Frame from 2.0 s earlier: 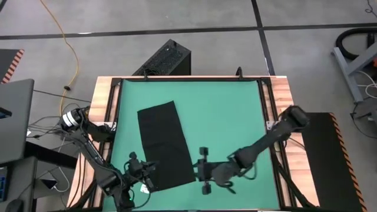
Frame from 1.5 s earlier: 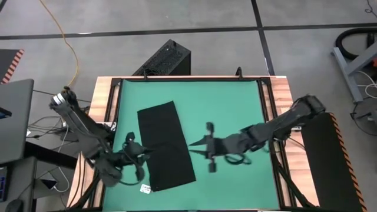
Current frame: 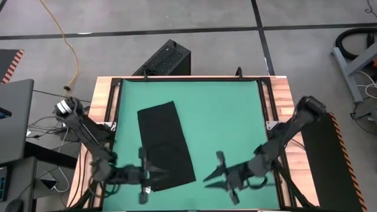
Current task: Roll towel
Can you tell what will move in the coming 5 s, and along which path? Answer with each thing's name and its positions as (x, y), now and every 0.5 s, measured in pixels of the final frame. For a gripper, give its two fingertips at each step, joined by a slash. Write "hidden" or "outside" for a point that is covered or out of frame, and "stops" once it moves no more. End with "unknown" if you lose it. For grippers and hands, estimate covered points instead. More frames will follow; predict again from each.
robot's left gripper: (168, 171)/(168, 174) (158, 152)/(158, 155) (145, 125)/(146, 127) (116, 66)/(119, 69) (94, 52)/(96, 54) (154, 124)/(154, 126) (162, 103)/(163, 106) (135, 62)/(137, 64) (165, 117)/(166, 119) (161, 122)/(161, 124) (162, 119)/(163, 122)
robot's right gripper: (207, 188)/(205, 181) (204, 164)/(205, 157) (270, 95)/(271, 86) (280, 64)/(282, 58) (233, 125)/(233, 118) (241, 71)/(245, 63) (263, 61)/(266, 56) (213, 132)/(213, 126) (181, 148)/(180, 143) (178, 135)/(178, 130) (178, 132)/(176, 128)

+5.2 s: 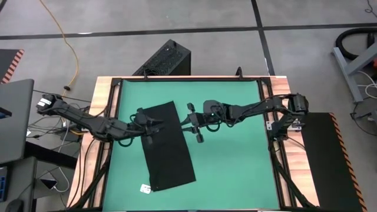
robot's left gripper: (163, 121)/(165, 125) (168, 130)/(170, 134) (159, 132)/(162, 136) (151, 139)/(154, 143) (152, 140)/(154, 145) (151, 143)/(152, 148) (155, 148)/(157, 153) (153, 145)/(154, 150) (151, 144)/(153, 149) (151, 145)/(153, 150) (148, 145)/(150, 149)
robot's right gripper: (178, 131)/(177, 126) (179, 140)/(177, 136) (177, 140)/(175, 136) (180, 140)/(177, 134) (178, 139)/(175, 132) (177, 142)/(175, 135) (179, 141)/(177, 135) (178, 140)/(176, 133) (178, 140)/(176, 133) (177, 142)/(176, 136) (180, 140)/(179, 134)

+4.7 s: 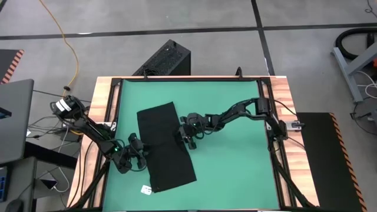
black towel: (166, 147) (166, 146) (170, 139) (174, 132) (174, 127) (175, 121) (176, 123) (177, 124) stops
robot's left gripper: (150, 146)/(152, 151) (148, 145)/(149, 149) (150, 147)/(150, 147) (154, 120)/(154, 120) (156, 96)/(156, 96) (159, 110)/(159, 110) (163, 81)/(163, 81) (166, 118)/(166, 118) (163, 145)/(163, 147) (166, 137)/(166, 143) (160, 140)/(158, 145)
robot's right gripper: (178, 141)/(177, 135) (181, 138)/(180, 134) (180, 134)/(180, 134) (185, 112)/(185, 112) (186, 96)/(186, 95) (186, 116)/(186, 116) (191, 84)/(191, 84) (187, 123)/(187, 123) (193, 147)/(192, 143) (196, 140)/(195, 131) (196, 145)/(194, 137)

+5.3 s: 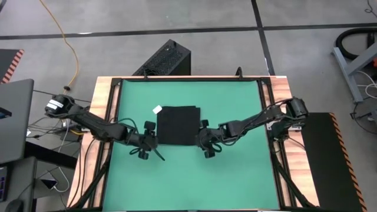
black towel: (178, 125) (179, 125) (179, 125) (180, 124) (178, 125) (176, 127) (176, 127) (176, 127) (173, 125) stops
robot's left gripper: (159, 138)/(158, 144) (160, 137)/(159, 142) (161, 138)/(159, 143) (164, 136)/(164, 136) (160, 137)/(160, 137) (156, 138)/(156, 138) stops
robot's right gripper: (195, 144)/(194, 136) (195, 144)/(194, 136) (196, 144)/(195, 136) (198, 150)/(196, 141) (198, 136)/(197, 129) (197, 124)/(195, 117) (197, 119)/(195, 113) (196, 118)/(194, 114) (191, 113)/(191, 113) (181, 110)/(181, 110) (184, 112)/(184, 109)

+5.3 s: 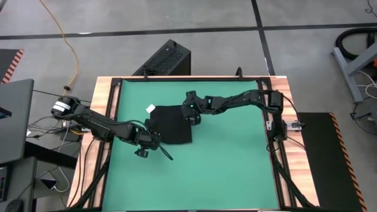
robot's left gripper: (155, 138)/(155, 138) (155, 138)/(155, 138) (159, 136)/(159, 136) (158, 132)/(158, 135) (158, 120)/(159, 122) (156, 109)/(157, 111) (156, 109)/(157, 111) (158, 111)/(159, 113) (158, 111)/(158, 112) (157, 113)/(157, 113) (154, 115)/(154, 115)

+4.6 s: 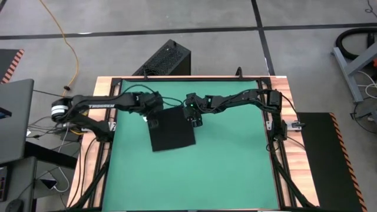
black towel: (171, 128) (169, 129) (168, 130) (166, 132) (165, 133) (164, 135) stops
robot's left gripper: (157, 112)/(157, 112) (154, 115)/(154, 115) (154, 118)/(154, 118) (150, 122)/(150, 122) (152, 127)/(152, 127) (153, 134)/(153, 134) (144, 134)/(144, 134) (144, 139)/(144, 139) (144, 137)/(144, 137) stops
robot's right gripper: (186, 115)/(185, 108) (182, 113)/(180, 107) (178, 111)/(178, 105) (177, 108)/(178, 102) (174, 101)/(175, 97) (174, 97)/(174, 97) (175, 99)/(175, 99) (172, 119)/(172, 118) (164, 158)/(162, 153) (159, 167)/(156, 160) (158, 167)/(156, 161)

